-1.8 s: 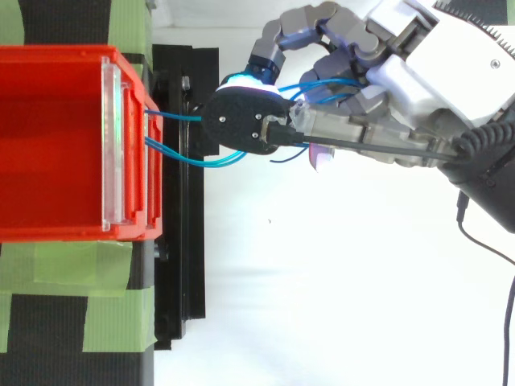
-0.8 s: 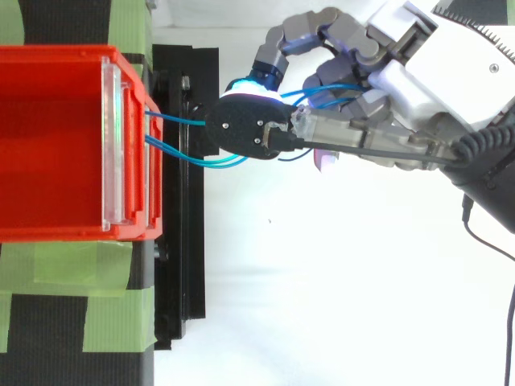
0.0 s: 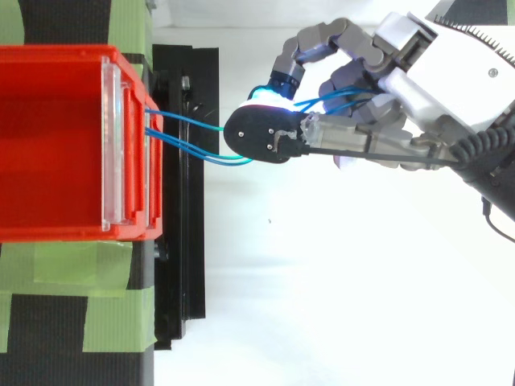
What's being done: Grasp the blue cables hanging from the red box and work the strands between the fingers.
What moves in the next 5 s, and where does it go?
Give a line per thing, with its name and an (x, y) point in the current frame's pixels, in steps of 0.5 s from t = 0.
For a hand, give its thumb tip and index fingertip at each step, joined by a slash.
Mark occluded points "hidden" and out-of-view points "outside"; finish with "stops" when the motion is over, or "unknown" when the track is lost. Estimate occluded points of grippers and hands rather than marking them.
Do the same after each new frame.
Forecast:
blue cable bundle: (249, 130) (249, 130) (245, 128) (241, 126) (240, 125) (241, 125) (244, 128) (252, 144) (257, 174) (265, 184) (283, 170)
robot hand: (230, 128)/(252, 110) (231, 129)/(252, 111) (219, 126)/(241, 106) (207, 123)/(231, 101) (203, 124)/(229, 101) (205, 126)/(232, 103) (208, 128)/(234, 106) (220, 147)/(244, 125) (226, 187)/(245, 162) (225, 202)/(251, 175) (248, 167)/(274, 152)

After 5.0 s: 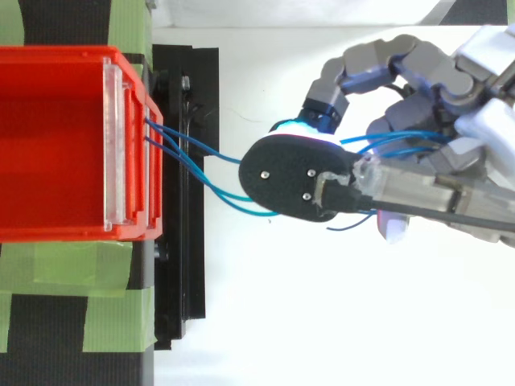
blue cable bundle: (283, 170) (292, 152) (300, 135) (301, 128) (300, 125) (299, 125) (298, 125) (299, 133) (304, 146) (310, 199) (314, 161)
robot hand: (248, 167)/(274, 152) (254, 152)/(290, 127) (261, 137)/(307, 103) (243, 120)/(291, 94) (239, 111)/(285, 91) (263, 115)/(307, 92) (287, 120)/(329, 93) (267, 117)/(315, 88) (250, 144)/(306, 102) (297, 220)/(338, 183) (346, 135)/(385, 127)

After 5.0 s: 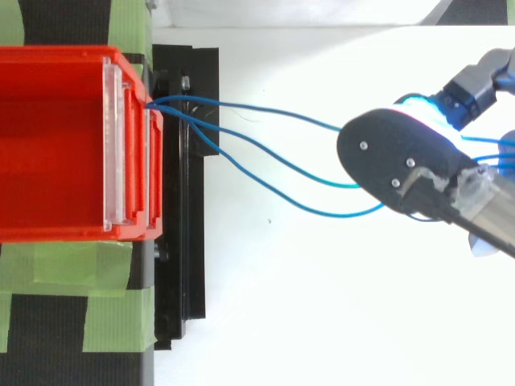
blue cable bundle: (314, 161) (318, 117) (306, 92) (298, 87) (294, 92) (296, 121) (298, 150) (304, 144) (291, 129) (271, 128) (285, 142)
robot hand: (346, 135)/(385, 127) (307, 70)/(369, 56) (219, 52)/(310, 20) (129, 44)/(241, 12) (60, 4)/(185, 8) (142, 51)/(217, 67) (224, 99)/(249, 126) (294, 92)/(287, 143) outside outside outside

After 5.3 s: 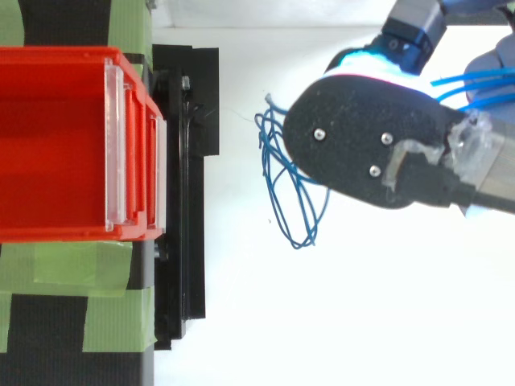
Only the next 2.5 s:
blue cable bundle: (332, 146) (322, 199) (311, 251) (314, 260) (324, 259) (323, 258)
robot hand: (295, 125)/(326, 93) (273, 207)/(301, 164) (252, 289)/(277, 235) (248, 317)/(272, 259) (255, 310)/(280, 253) (256, 310)/(281, 252)

